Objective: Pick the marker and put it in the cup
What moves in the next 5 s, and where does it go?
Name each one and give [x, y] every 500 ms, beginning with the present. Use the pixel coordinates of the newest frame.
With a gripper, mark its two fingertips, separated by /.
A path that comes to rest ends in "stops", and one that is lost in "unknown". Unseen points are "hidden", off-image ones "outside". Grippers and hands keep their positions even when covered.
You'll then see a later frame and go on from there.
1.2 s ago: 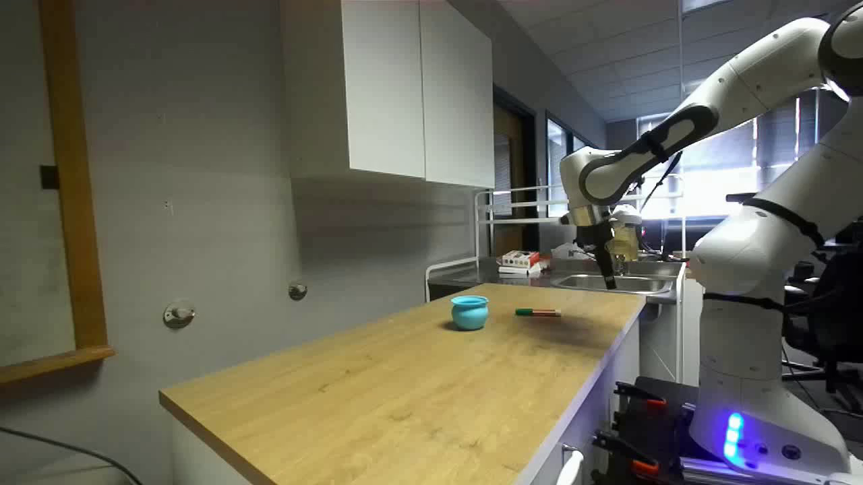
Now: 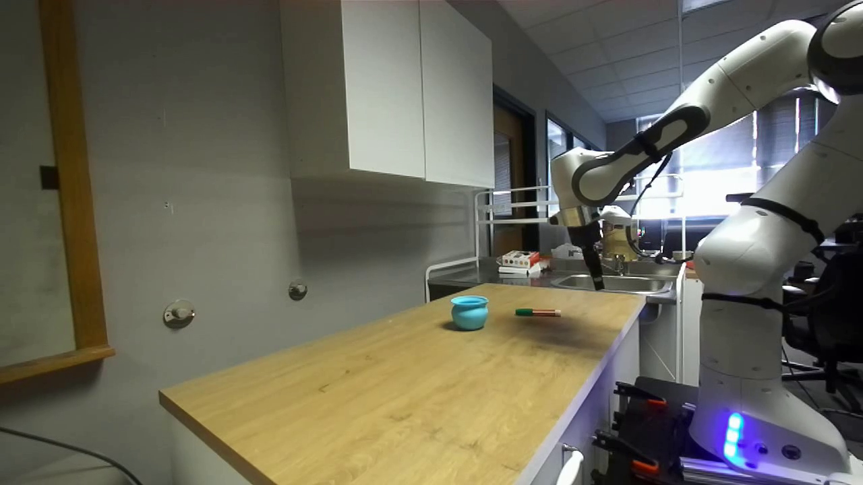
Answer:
marker with green cap: [538, 313] [538, 313] [538, 313] [538, 313] [538, 313] [537, 311] [536, 309] [536, 301] [533, 285] [521, 269] [504, 264]
gripper: [596, 274]/[600, 287] [563, 274]/[568, 287] [543, 283]/[547, 294] [535, 294]/[540, 302] [536, 302]/[542, 310] [536, 307]/[539, 312] [536, 307]/[537, 309] [537, 302]/[538, 304] [534, 285]/[534, 287] [522, 263]/[520, 265] [507, 261]/[504, 264]

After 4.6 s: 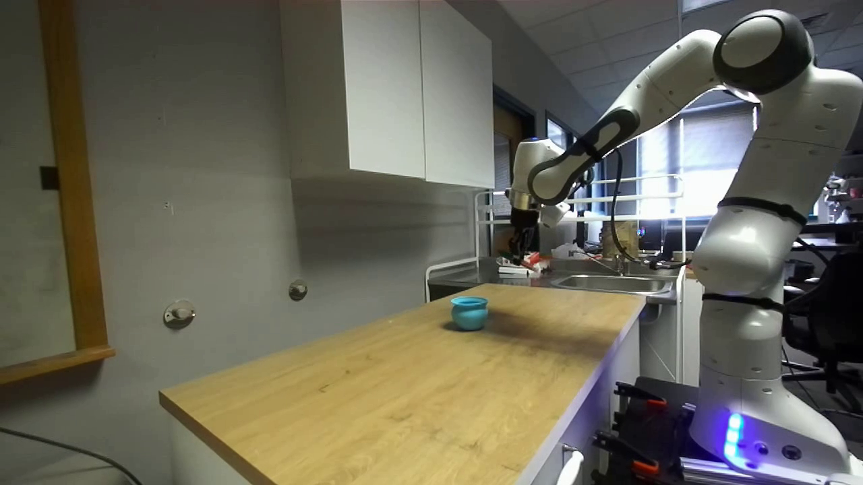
marker with green cap: [518, 265] [501, 265] [486, 273] [478, 272] [469, 270] [457, 273] [453, 282] [455, 285] [456, 288] [455, 291] [450, 311]
gripper: [519, 260]/[517, 262] [504, 263]/[501, 266] [486, 272]/[483, 276] [481, 274]/[477, 278] [469, 267]/[466, 271] [457, 272]/[453, 276] [453, 280]/[449, 283] [455, 281]/[451, 285] [458, 285]/[454, 288] [458, 287]/[453, 291] [463, 282]/[448, 294]

